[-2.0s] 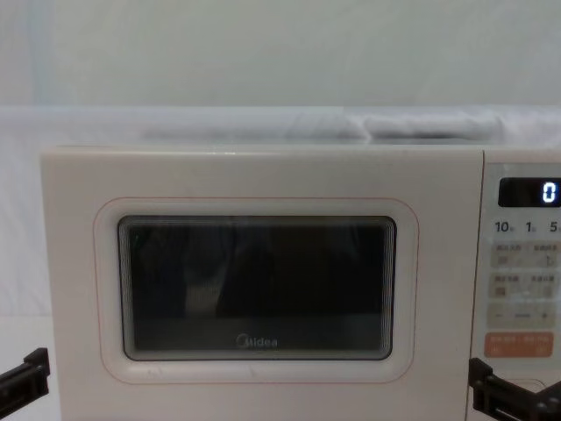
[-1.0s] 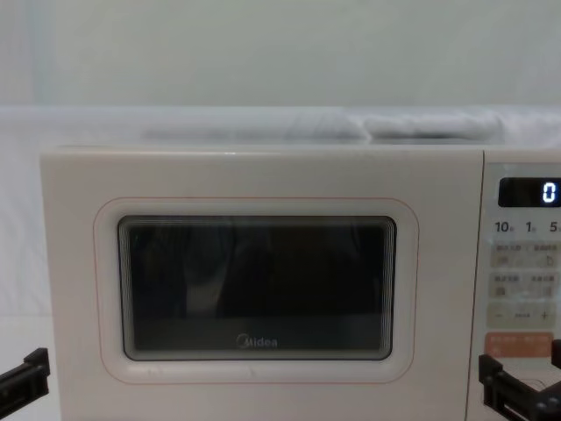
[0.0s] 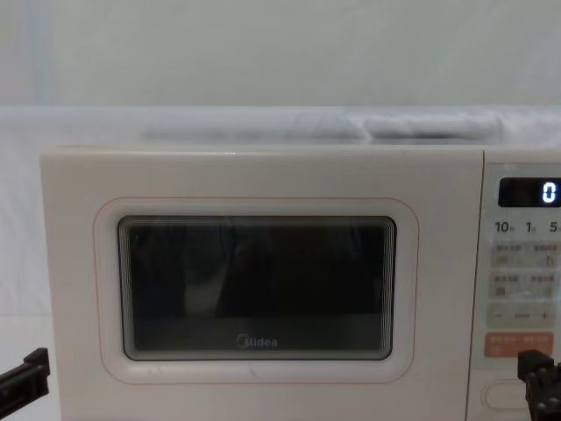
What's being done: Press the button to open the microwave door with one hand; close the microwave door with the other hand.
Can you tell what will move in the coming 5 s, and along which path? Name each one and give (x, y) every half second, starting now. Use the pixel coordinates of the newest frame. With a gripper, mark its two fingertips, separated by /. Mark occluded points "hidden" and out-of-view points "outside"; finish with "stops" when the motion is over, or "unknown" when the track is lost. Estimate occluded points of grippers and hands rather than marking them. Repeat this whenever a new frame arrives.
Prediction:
right gripper: (523, 361)/(533, 359) (523, 361)/(533, 358) (523, 361)/(532, 358) (521, 373)/(530, 371) (519, 380)/(529, 378) (515, 379)/(525, 378) (510, 391)/(519, 389) (508, 394)/(518, 393) (506, 393)/(516, 392) (500, 391)/(510, 389) (496, 391)/(505, 389)

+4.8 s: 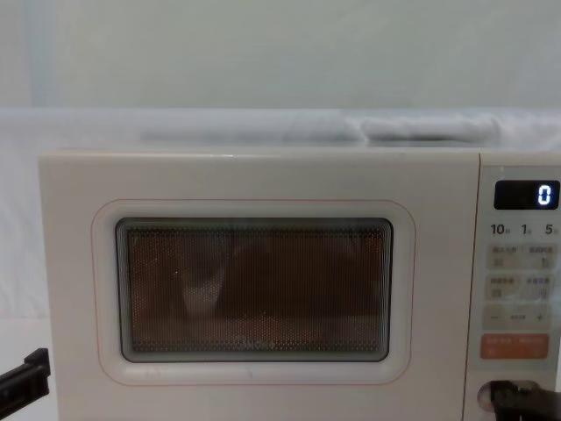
white microwave door with window: (259, 289) (244, 299) (120, 299) (39, 296) stops
right gripper: (494, 391)/(504, 389) (498, 390)/(507, 388) (506, 390)/(516, 388) (506, 393)/(515, 392) (525, 383)/(536, 381) outside outside outside outside outside outside

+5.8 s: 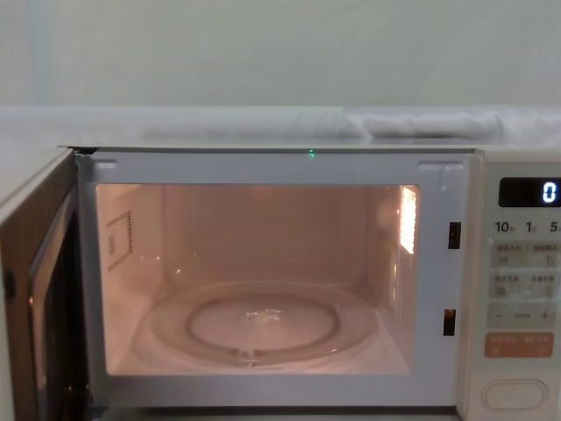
white microwave door with window: (39, 296) (39, 296) (39, 296) (39, 296) (39, 296) (39, 296) (39, 296) (39, 297) (40, 297) (74, 298) (159, 298)

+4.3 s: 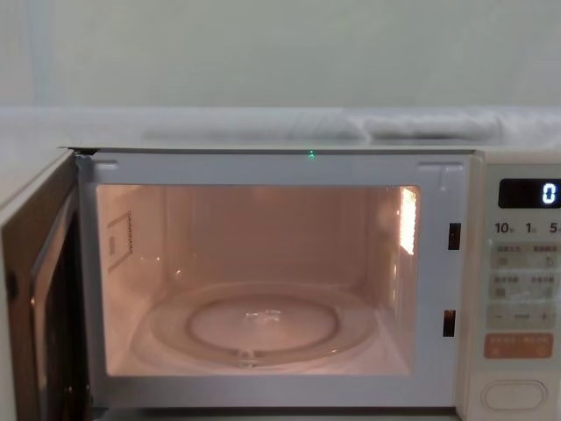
white microwave door with window: (40, 297) (125, 298) (210, 299) (278, 299) (277, 297) (277, 295) (274, 293) (270, 291) (267, 289) (264, 288) (259, 287)
left gripper: outside outside outside (318, 232)/(309, 226) (346, 219)/(338, 213) (375, 206)/(367, 201) (380, 204)/(372, 199) (379, 204)/(370, 200) (375, 199)/(366, 194) (370, 192)/(361, 188) (365, 190)/(357, 186)

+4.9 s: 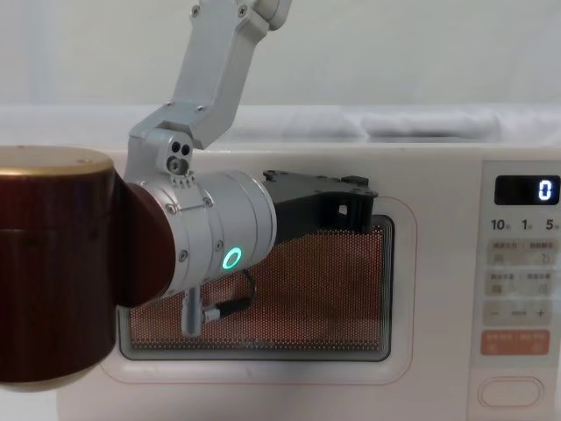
left gripper: (366, 189)/(357, 185) (365, 192)/(356, 188) (368, 192)/(359, 188) (378, 197)/(369, 193) (278, 247)/(269, 242) (147, 281)/(137, 276) (49, 323)/(44, 319) outside (0, 375)/(0, 371) (2, 373)/(0, 369) (17, 370)/(0, 367)

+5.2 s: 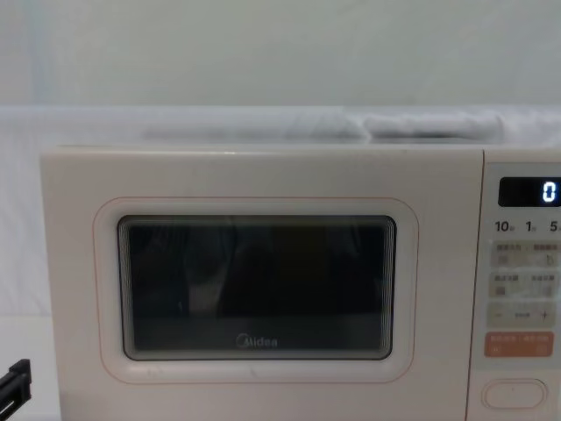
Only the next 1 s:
left gripper: (26, 369)/(0, 366) (39, 370)/(0, 366) (42, 370)/(0, 367)

